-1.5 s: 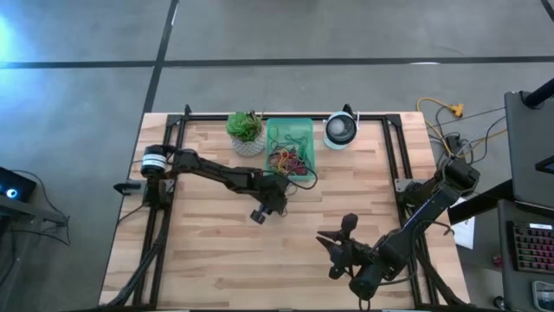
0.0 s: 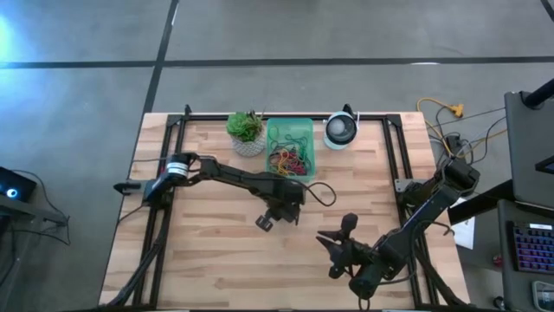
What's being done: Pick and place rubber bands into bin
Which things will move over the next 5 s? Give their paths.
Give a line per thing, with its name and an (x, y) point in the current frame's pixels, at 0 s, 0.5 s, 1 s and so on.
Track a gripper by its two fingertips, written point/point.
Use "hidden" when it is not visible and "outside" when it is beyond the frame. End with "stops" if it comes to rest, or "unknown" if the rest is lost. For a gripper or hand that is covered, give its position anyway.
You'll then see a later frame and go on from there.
robot's left gripper: (276, 220)/(276, 220) (273, 223)/(273, 223) (275, 207)/(275, 207) (279, 175)/(279, 175) (284, 150)/(284, 150) (283, 150)/(283, 152) (285, 141)/(286, 148) (255, 120)/(257, 128) (221, 143)/(221, 152) (216, 155)/(216, 163) (206, 160)/(206, 169)
robot's right gripper: (317, 235)/(318, 232) (317, 236)/(318, 232) (317, 236)/(318, 232) (317, 236)/(318, 232) (317, 236)/(318, 232) (317, 235)/(318, 231) (317, 235)/(318, 231) (312, 238)/(313, 234) (319, 220)/(320, 215) (331, 178)/(331, 174) (345, 169)/(345, 165)

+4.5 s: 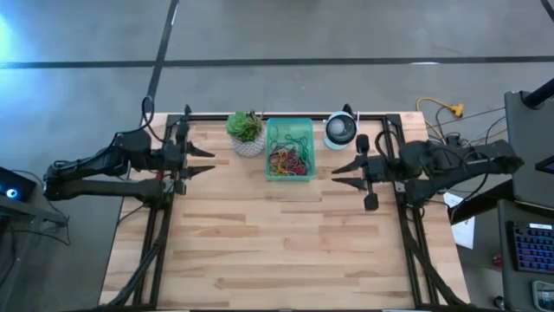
robot's left gripper: (216, 155)/(216, 163) (206, 160)/(206, 169) (208, 169)/(208, 177) (220, 178)/(220, 185) (221, 181)/(221, 189) stops
robot's right gripper: (331, 178)/(331, 174) (345, 169)/(345, 165) (355, 176)/(355, 172) (352, 183)/(352, 179) (350, 187)/(350, 183) stops

